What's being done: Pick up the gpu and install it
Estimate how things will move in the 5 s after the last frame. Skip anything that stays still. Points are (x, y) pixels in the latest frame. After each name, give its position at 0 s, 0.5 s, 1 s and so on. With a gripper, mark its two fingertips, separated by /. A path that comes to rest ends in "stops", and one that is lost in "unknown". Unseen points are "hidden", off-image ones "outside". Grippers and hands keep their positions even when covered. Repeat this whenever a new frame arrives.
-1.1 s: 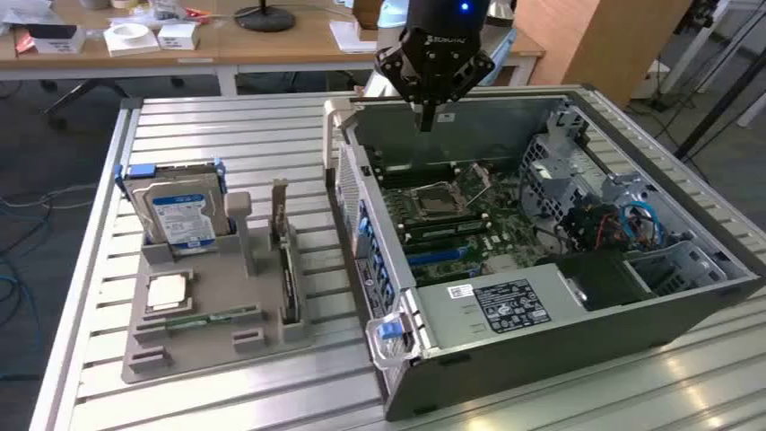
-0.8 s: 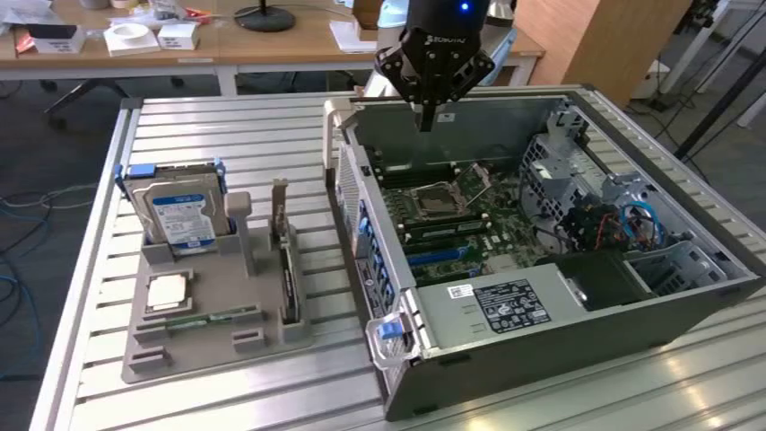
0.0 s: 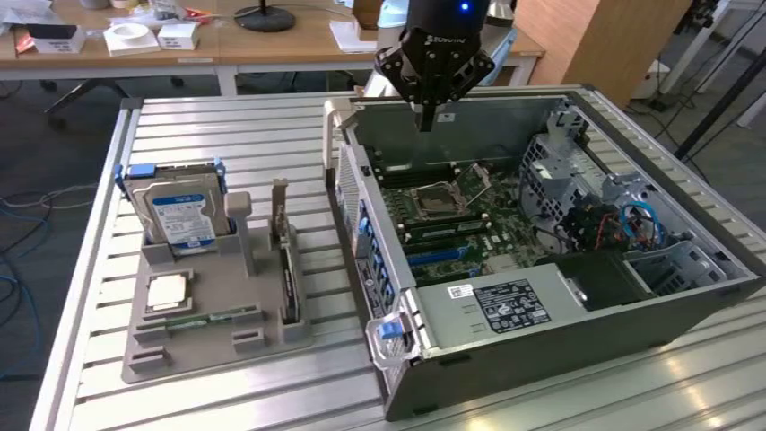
gripper: (420, 126)/(419, 126) (417, 127)/(417, 127) (409, 127)/(408, 127) (399, 128)/(399, 128) (389, 129)/(389, 129) (379, 130)/(379, 130) (369, 131)/(369, 131) (359, 132)/(359, 132) (347, 133)/(347, 133) (332, 134)/(332, 134) (318, 136)/(318, 136)

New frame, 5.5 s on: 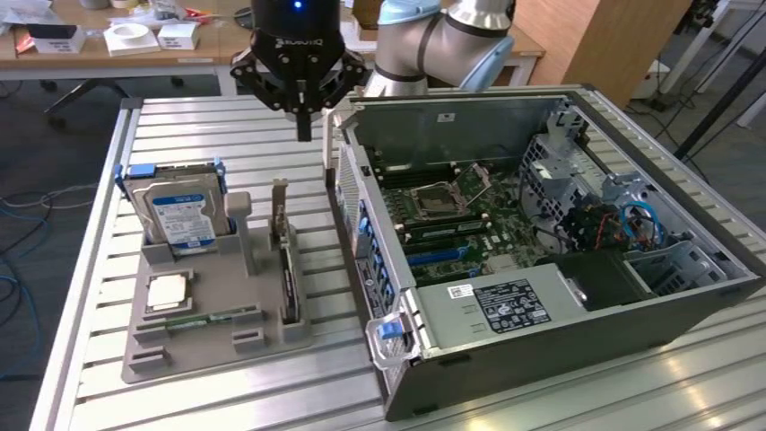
gripper: (304, 137)/(303, 137) (291, 138)/(291, 138) (279, 139)/(279, 139) (272, 140)/(272, 140) (272, 140)/(271, 140) (270, 142)/(270, 142) (269, 147)/(268, 147) (268, 152)/(268, 152) (268, 158)/(267, 158) (267, 162)/(267, 162) (266, 167)/(266, 167)

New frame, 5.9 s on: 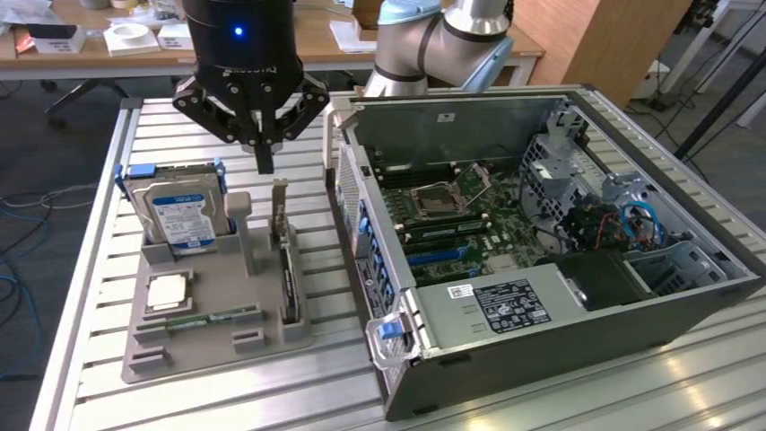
gripper: (265, 169)/(265, 169) (265, 169)/(265, 169) (269, 169)/(262, 169) (279, 168)/(252, 169) (281, 168)/(249, 169) (282, 173)/(250, 174) (282, 179)/(251, 181) (283, 186)/(252, 187) (283, 192)/(253, 194) (284, 198)/(254, 200) (284, 204)/(255, 206)

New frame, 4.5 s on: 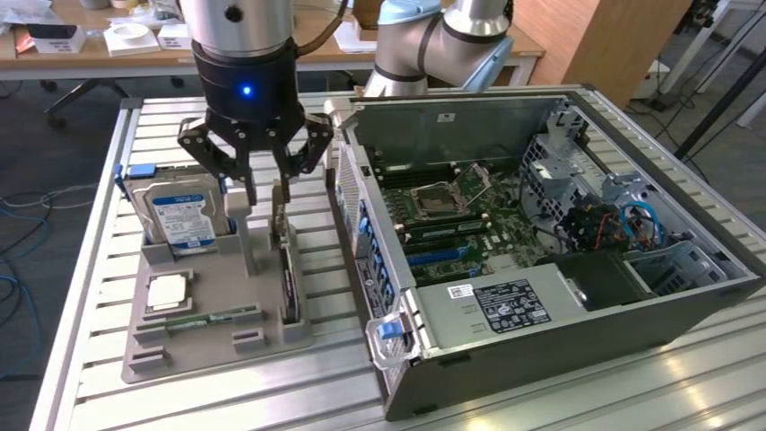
gripper: (284, 198)/(254, 200) (284, 204)/(255, 206) (285, 209)/(256, 211) (285, 213)/(256, 215) (285, 213)/(256, 215) (286, 217)/(257, 219) (286, 217)/(257, 220) (289, 218)/(260, 220) (290, 220)/(261, 222) (290, 226)/(262, 228) (291, 232)/(262, 234)

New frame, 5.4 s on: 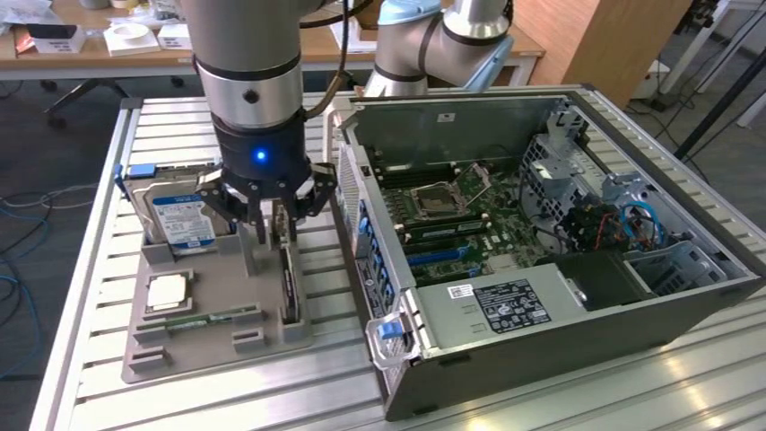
gripper: (291, 236)/(263, 238) (292, 237)/(264, 239) (295, 238)/(268, 240) (296, 241)/(269, 243) (297, 246)/(270, 248) (298, 250)/(271, 253) (299, 253)/(272, 256) stops

